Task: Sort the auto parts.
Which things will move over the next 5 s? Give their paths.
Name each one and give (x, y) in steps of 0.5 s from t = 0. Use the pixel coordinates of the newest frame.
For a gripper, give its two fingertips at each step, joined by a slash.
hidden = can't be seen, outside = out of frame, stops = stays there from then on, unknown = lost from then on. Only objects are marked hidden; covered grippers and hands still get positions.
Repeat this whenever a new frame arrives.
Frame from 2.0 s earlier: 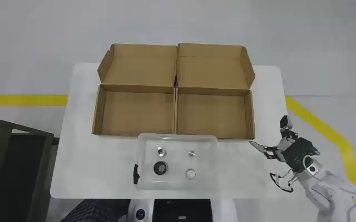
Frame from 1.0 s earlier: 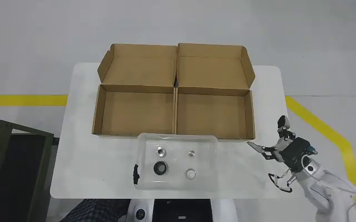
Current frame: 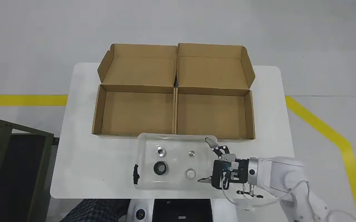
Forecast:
white plastic bottle: (191, 174) (191, 174) (191, 174) (191, 174) (191, 173) (191, 168) (191, 150) (204, 124) (218, 112) (209, 113) (197, 109)
robot's right gripper: (199, 183)/(204, 140) (194, 184)/(196, 144) (190, 185)/(191, 149) (187, 183)/(187, 158) (186, 178)/(185, 166) (185, 174)/(185, 161) (185, 156)/(187, 142) (198, 129)/(202, 115) (219, 110)/(224, 97) (206, 116)/(211, 104) (188, 113)/(195, 102)

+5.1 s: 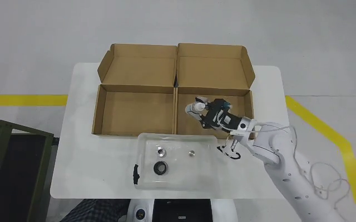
white plastic bottle: (195, 108) (192, 104) stops
robot's right gripper: (188, 111)/(194, 101) (185, 107)/(191, 98) (183, 104)/(189, 96) (180, 111)/(194, 90) (181, 118)/(199, 86) (180, 155)/(190, 115) (185, 177)/(189, 137) (188, 181)/(191, 142) (190, 176)/(193, 143) (189, 163)/(191, 145) (187, 156)/(188, 153)

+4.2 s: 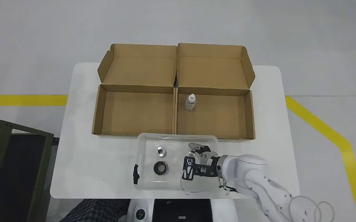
small yellowish bottle with silver cap: (191, 154) (188, 155) (185, 156) (182, 157) (187, 145) (192, 132) (198, 129) (195, 125) (194, 119) (197, 116) hidden
robot's right gripper: (189, 171)/(192, 143) (188, 162)/(190, 147) (185, 156)/(185, 153) (179, 158)/(180, 155) (179, 148)/(180, 144) (192, 133)/(193, 129) (198, 130)/(199, 126) (194, 128)/(195, 124) (192, 120)/(194, 116) (194, 116)/(195, 113) (196, 117)/(197, 114)

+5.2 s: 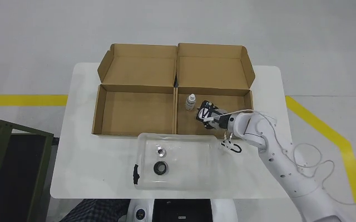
robot's right gripper: (196, 115)/(197, 113) (197, 116)/(198, 113) (194, 120)/(200, 106) (192, 122)/(199, 105) (176, 145)/(182, 122) (166, 161)/(168, 139) (161, 162)/(163, 143) (161, 159)/(163, 141) (160, 159)/(161, 141) (159, 160)/(160, 143) (158, 158)/(158, 147)

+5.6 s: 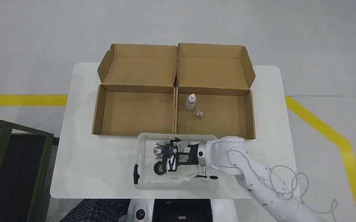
silver metal cylinder: (159, 151) (171, 145) (184, 136) (197, 128) (197, 128) (183, 119) (168, 109) (161, 106) hidden hidden hidden
robot's right gripper: (156, 157)/(157, 145) (173, 146)/(176, 132) (187, 136)/(191, 122) (191, 134)/(195, 120) (191, 134)/(195, 120) (177, 124)/(181, 110) (161, 115)/(165, 104) (154, 109)/(158, 99) (154, 106)/(158, 96) (155, 106)/(159, 97) (156, 109)/(160, 99)

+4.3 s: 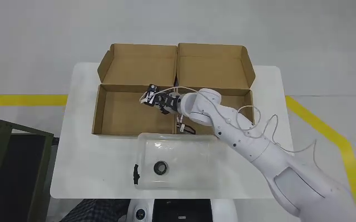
black ring bushing: (161, 168) (161, 168) (161, 168) (161, 168) (161, 168) (161, 168) (161, 168) (161, 168) (161, 168) (156, 167) (157, 158)
robot's right gripper: (155, 105)/(159, 96) (156, 107)/(160, 98) (155, 111)/(160, 98) (146, 112)/(151, 95) (150, 136)/(154, 116) (164, 158)/(165, 138) (164, 177)/(164, 154) (163, 180)/(162, 155) (160, 180)/(158, 153) (154, 174)/(153, 159) (154, 166)/(154, 150)

